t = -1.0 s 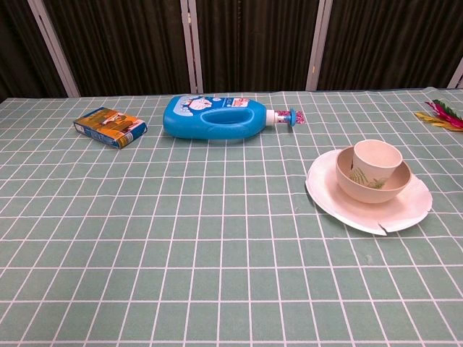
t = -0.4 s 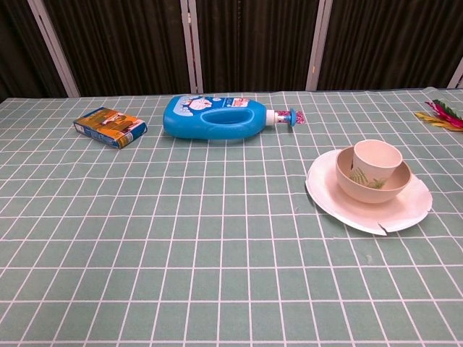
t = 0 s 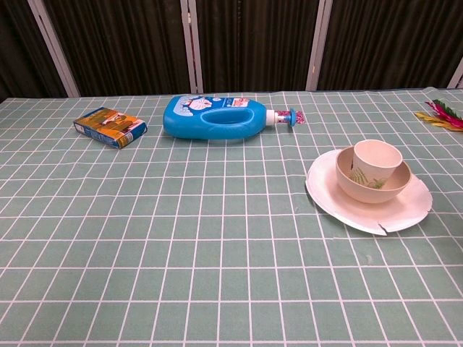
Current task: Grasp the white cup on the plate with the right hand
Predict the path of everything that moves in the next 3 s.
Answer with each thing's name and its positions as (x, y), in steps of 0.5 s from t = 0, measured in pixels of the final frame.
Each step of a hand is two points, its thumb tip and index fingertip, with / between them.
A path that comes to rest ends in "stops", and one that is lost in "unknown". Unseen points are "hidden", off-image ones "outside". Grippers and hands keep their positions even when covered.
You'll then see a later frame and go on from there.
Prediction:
white cup with leaf print: (375, 165) (375, 165) (375, 165) (371, 159) (429, 108) hidden (462, 176)
right robot hand: outside (397, 184)/(389, 153) (388, 176)/(389, 165) (379, 174)/(381, 167) outside outside outside

